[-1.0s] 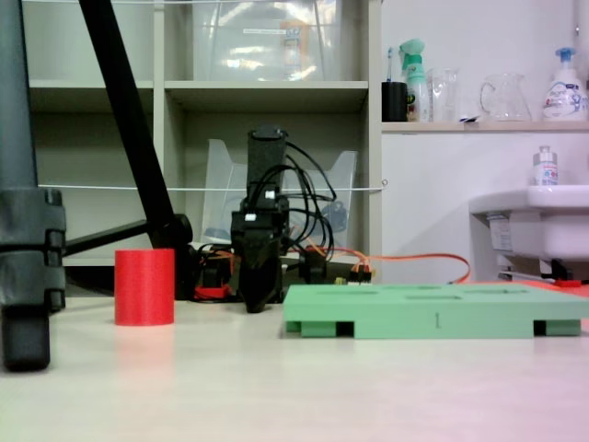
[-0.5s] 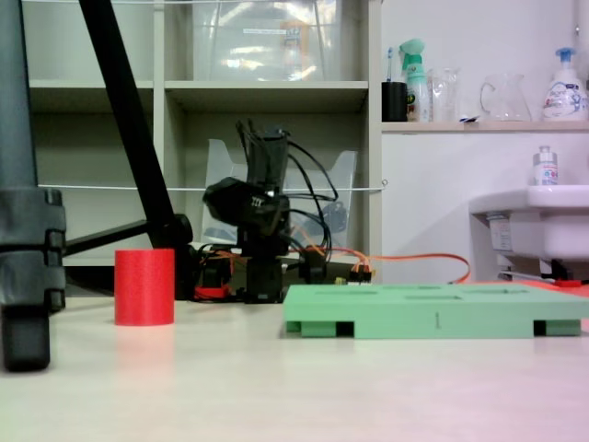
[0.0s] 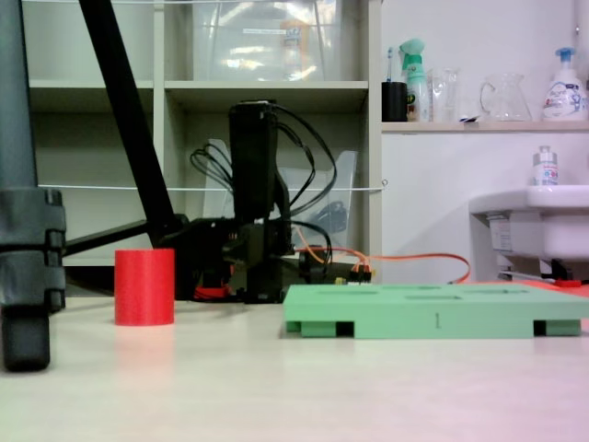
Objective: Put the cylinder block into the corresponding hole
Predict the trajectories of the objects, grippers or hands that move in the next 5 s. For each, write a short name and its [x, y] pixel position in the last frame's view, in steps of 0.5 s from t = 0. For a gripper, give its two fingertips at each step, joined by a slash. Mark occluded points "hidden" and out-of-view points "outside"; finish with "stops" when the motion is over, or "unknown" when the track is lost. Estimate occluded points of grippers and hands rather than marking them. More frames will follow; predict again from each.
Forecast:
red cylinder block: [144, 287] [144, 287] [147, 280] [173, 250] [257, 253] [341, 255] [351, 279] [348, 285] stops
black robot gripper: [178, 241]/[153, 239] [177, 268]/[131, 263] [157, 266]/[120, 264] [190, 238]/[138, 239] [285, 241]/[223, 242] [380, 243]/[309, 244] [388, 270]/[315, 274] [368, 209]/[313, 209] [270, 205]/[260, 205] [259, 265]/[253, 265] [258, 284]/[252, 284]

